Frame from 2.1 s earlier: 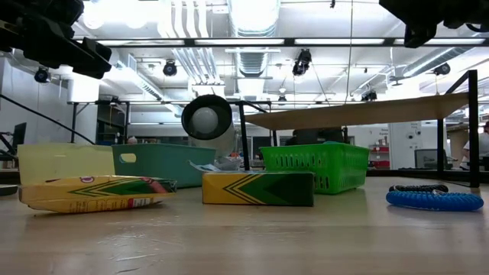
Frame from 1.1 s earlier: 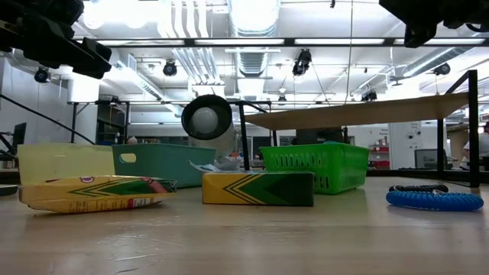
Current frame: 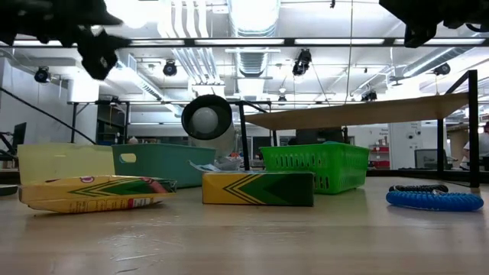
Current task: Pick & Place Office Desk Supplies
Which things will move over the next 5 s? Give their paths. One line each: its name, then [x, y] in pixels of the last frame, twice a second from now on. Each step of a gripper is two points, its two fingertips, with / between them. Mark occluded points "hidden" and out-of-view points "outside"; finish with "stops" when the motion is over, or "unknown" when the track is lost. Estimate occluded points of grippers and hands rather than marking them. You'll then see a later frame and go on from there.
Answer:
thick yellow and green crayon box: [258, 188] [258, 188] [258, 188] [258, 188] [258, 188] [258, 188] [258, 188] [258, 188] [249, 179] [222, 143] [187, 92]
teal plastic basket: [164, 166] [164, 166] [164, 166] [164, 166] [164, 164] [168, 158] [170, 154] [170, 152] [169, 160] [164, 166] [157, 166]
robot's left gripper: [131, 43]/[122, 24] [145, 87]/[146, 68] [158, 105]/[169, 86] [173, 143]/[189, 128] [189, 150]/[204, 133] [190, 177]/[206, 161] [203, 170]/[218, 153] [203, 176]/[209, 169] [207, 162]/[207, 161] [189, 119]/[189, 118] [177, 55]/[177, 55]

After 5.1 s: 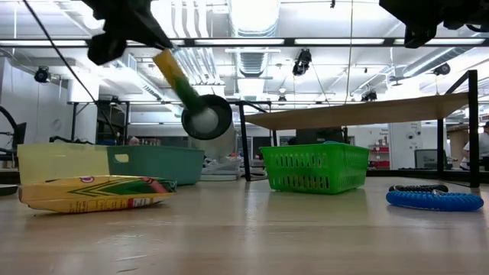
thick yellow and green crayon box: [180, 82] [141, 79] [92, 108] [88, 135] [84, 153] [87, 155] [88, 156] [88, 156] [88, 156] [88, 156] hidden
robot's left gripper: [171, 50]/[171, 50] [140, 47]/[140, 47] [102, 76]/[102, 76] [89, 102]/[89, 102] [88, 106]/[94, 105] [101, 95]/[109, 91] [121, 64]/[120, 55] [110, 119]/[101, 110] [106, 131]/[88, 117] [103, 161]/[86, 150] [97, 201]/[84, 201]

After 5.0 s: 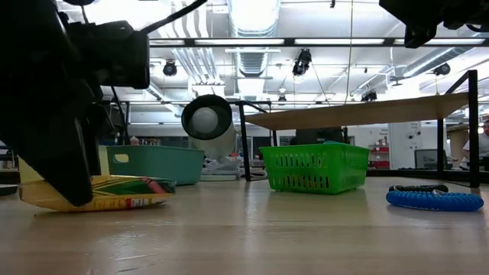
thick yellow and green crayon box: hidden hidden [88, 156] [88, 156] [83, 156] [77, 155] [72, 155] stops
crumpled yellow marker box: [96, 193] [98, 191] [102, 131] [75, 77] [88, 95] [100, 113] [113, 131] [106, 141] [99, 150] [93, 165] [89, 174]
robot's left gripper: [97, 201]/[84, 201] [97, 201]/[90, 201] [99, 144]/[96, 139] [69, 84]/[81, 81] [96, 87]/[106, 86] [119, 125]/[129, 122] [109, 135]/[121, 132] [100, 147]/[113, 144] [99, 151]/[111, 148] [96, 151]/[115, 148] [105, 128]/[123, 123]

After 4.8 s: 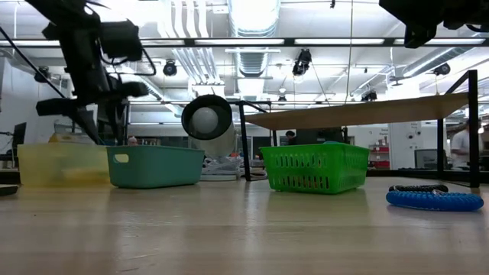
slim yellow marker box: hidden hidden hidden hidden hidden hidden hidden hidden [5, 148] [28, 129] [66, 97]
robot's left gripper: [99, 144]/[118, 140] [103, 99]/[119, 92] [60, 68]/[70, 46] outside outside outside outside outside outside [63, 102]/[76, 90] [84, 76]/[98, 70]

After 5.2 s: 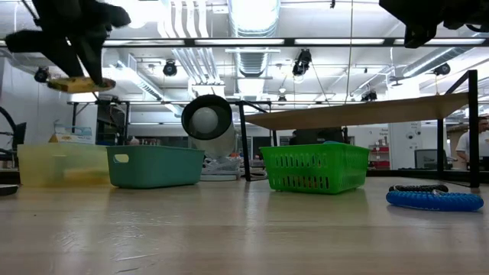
slim yellow marker box: [81, 84] [85, 126] [76, 149] [78, 155] [79, 161] stops
robot's left gripper: [87, 87]/[100, 84] [92, 128]/[103, 127] [82, 146]/[92, 146] [77, 154]/[87, 154] [79, 150]/[96, 150] [91, 123]/[108, 120] [66, 95]/[82, 86] outside/[10, 101] outside outside outside

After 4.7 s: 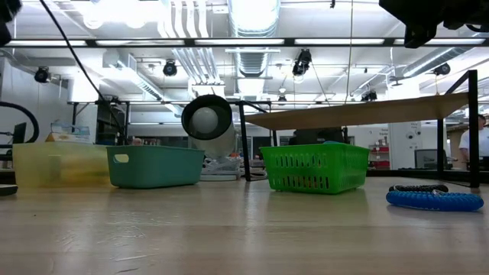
flat yellow and green pencil box: [5, 190] [5, 190] [5, 190] [5, 190] [5, 190] [5, 190] [5, 190] [5, 190] [11, 193] [73, 196] [136, 198]
robot's left gripper: outside outside [29, 113]/[36, 87] [26, 114]/[32, 87] [27, 115]/[33, 88] [30, 113]/[33, 87] outside outside outside [65, 199]/[50, 174] [144, 203]/[140, 184]
robot's right gripper: outside/[379, 1] outside/[379, 1] outside/[379, 1] outside/[379, 1] outside/[379, 1] outside [385, 2]/[371, 17] stops

